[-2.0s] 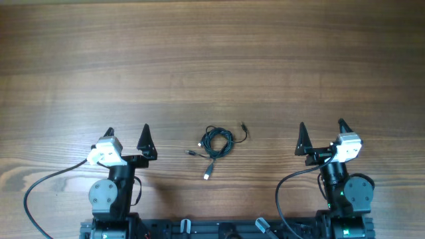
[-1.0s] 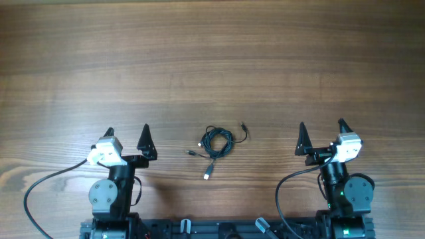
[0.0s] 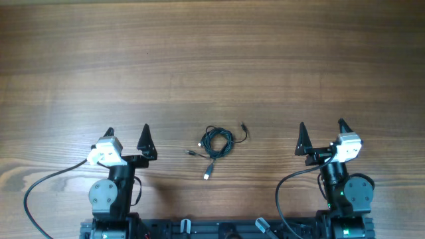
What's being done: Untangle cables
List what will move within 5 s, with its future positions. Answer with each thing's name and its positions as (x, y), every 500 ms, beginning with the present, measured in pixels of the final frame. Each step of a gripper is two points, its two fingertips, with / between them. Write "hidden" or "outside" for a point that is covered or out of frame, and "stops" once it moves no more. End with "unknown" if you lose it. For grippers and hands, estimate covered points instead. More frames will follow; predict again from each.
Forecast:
coiled black cable bundle: (217, 144) (217, 144) (217, 144) (217, 144) (217, 144) (217, 144) (217, 144) (216, 144) (206, 126) (198, 112) (200, 111)
robot's left gripper: (112, 128)/(145, 125) (107, 129)/(141, 124) (133, 129)/(154, 126) (135, 135)/(158, 127) (191, 127)/(218, 124) (199, 143)/(213, 137) (196, 140)/(210, 138) (202, 150)/(209, 147) (195, 131)/(195, 131) (186, 119)/(186, 119) (191, 119)/(191, 119)
robot's right gripper: (302, 123)/(338, 120) (302, 123)/(338, 120) (302, 123)/(338, 120) (302, 123)/(337, 120) (301, 123)/(337, 120) (301, 123)/(337, 120) (301, 123)/(337, 120) (301, 123)/(337, 120) (301, 123)/(337, 120) (291, 124)/(290, 131) (247, 119)/(256, 121)

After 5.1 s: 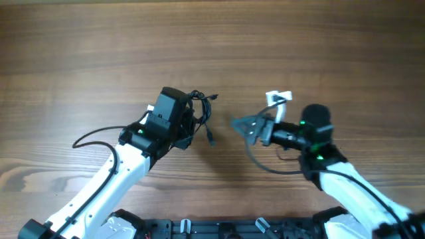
coiled black cable bundle: (201, 111) (205, 112) (209, 114) (210, 116) (215, 117) (195, 110) (199, 112) (203, 114) stops
robot's left gripper: (193, 120)/(193, 120) (199, 123)/(199, 123) (204, 126)/(204, 126) (200, 121)/(200, 121) (210, 125)/(210, 125) (189, 115)/(189, 115) (189, 117)/(189, 117) (196, 121)/(196, 121) (196, 121)/(196, 121) (199, 123)/(199, 123) (199, 123)/(199, 123)
robot's right gripper: (230, 123)/(239, 120) (205, 134)/(213, 130) (209, 129)/(210, 129) (210, 133)/(211, 134) (218, 118)/(219, 118) (218, 114)/(227, 122) (198, 137)/(210, 137) (202, 132)/(207, 133) (199, 141)/(200, 141) (197, 136)/(202, 137) (198, 139)/(198, 139)

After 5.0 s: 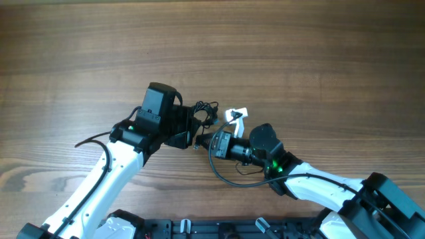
coiled black cable bundle: (205, 116) (209, 112) (215, 112) (223, 116) (219, 114) (201, 106) (201, 113) (204, 116) (204, 116) (201, 111) (208, 109)
robot's left gripper: (199, 123)/(199, 123) (187, 117)/(187, 117) (209, 121)/(210, 121) (220, 120)/(220, 120) (214, 112)/(214, 112) (195, 102)/(195, 102) (194, 110)/(194, 110) (203, 113)/(203, 113) (212, 112)/(212, 112) (189, 100)/(189, 100) (197, 105)/(197, 105)
robot's right gripper: (198, 139)/(198, 139) (210, 136)/(210, 136) (217, 116)/(217, 116) (224, 117)/(224, 117) (221, 113)/(228, 116) (221, 124)/(226, 126) (217, 124)/(218, 125) (218, 124)/(218, 124) (213, 123)/(218, 124) (211, 126)/(221, 130) (213, 114)/(219, 133)

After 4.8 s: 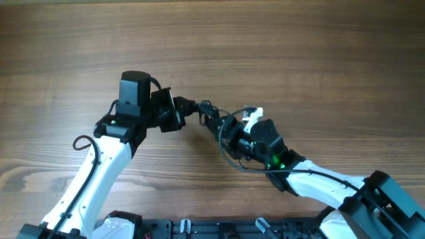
coiled black cable bundle: (208, 111) (209, 105) (210, 99) (202, 97) (211, 105) (219, 117) (215, 117) (205, 112) (197, 111) stops
robot's left gripper: (193, 103)/(193, 103) (210, 103)/(210, 103) (200, 96)/(200, 96) (190, 93)/(190, 92) (203, 101)/(203, 101) (208, 125)/(208, 125) (198, 122)/(198, 122) (188, 119)/(188, 119) (181, 118)/(181, 118) (185, 111)/(185, 111) (185, 114)/(185, 114)
robot's right gripper: (206, 121)/(217, 136) (213, 114)/(219, 132) (223, 115)/(238, 126) (237, 110)/(242, 120) (227, 91)/(222, 116) (231, 97)/(231, 97) (228, 99)/(228, 99) (222, 89)/(222, 89) (215, 88)/(235, 95) (196, 110)/(204, 139) (203, 109)/(204, 113)

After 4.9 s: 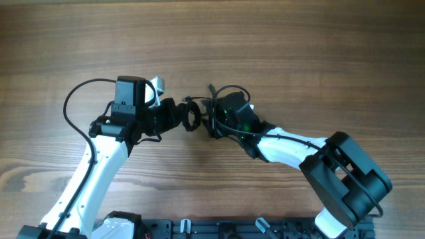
coiled black cable bundle: (195, 114) (203, 109) (207, 113) (211, 118) (214, 120) (213, 119) (213, 117) (210, 116) (204, 116) (202, 114) (200, 115)
robot's left gripper: (185, 114)/(185, 114) (186, 115)/(186, 115) (189, 124)/(213, 117) (177, 133)/(202, 118) (163, 135)/(189, 120) (180, 136)/(202, 123) (185, 136)/(204, 124) (189, 133)/(207, 122) (196, 126)/(198, 124) (191, 120)/(192, 120) (190, 122)/(190, 122)
robot's right gripper: (202, 102)/(203, 119) (219, 90)/(219, 90) (221, 103)/(221, 103) (221, 103)/(221, 103) (221, 103)/(221, 104) (220, 98)/(220, 99) (220, 98)/(220, 98) (216, 100)/(216, 101) (215, 100)/(215, 101) (217, 101)/(218, 101) (211, 101)/(212, 101)

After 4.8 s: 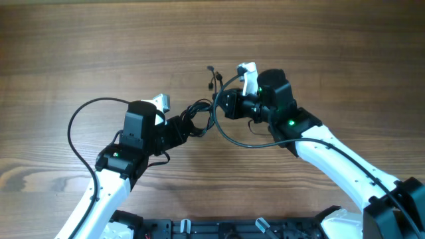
coiled black cable bundle: (201, 115) (197, 116) (193, 116) (195, 116) (191, 120) (192, 122) (193, 118) (188, 127) stops
robot's left gripper: (190, 126)/(190, 126) (189, 120)/(189, 120) (201, 121)/(201, 121) (191, 116)/(191, 116) (177, 119)/(177, 119) (183, 122)/(183, 122) (184, 131)/(190, 121) (180, 130)/(184, 126) (191, 133)/(196, 129) (187, 132)/(193, 126) (187, 131)/(194, 126)
robot's right gripper: (214, 95)/(215, 95) (200, 114)/(201, 114) (196, 116)/(199, 115) (202, 107)/(225, 107) (198, 133)/(216, 120) (190, 135)/(200, 120) (202, 116)/(202, 116) (195, 127)/(195, 126) (195, 128)/(195, 127) stops

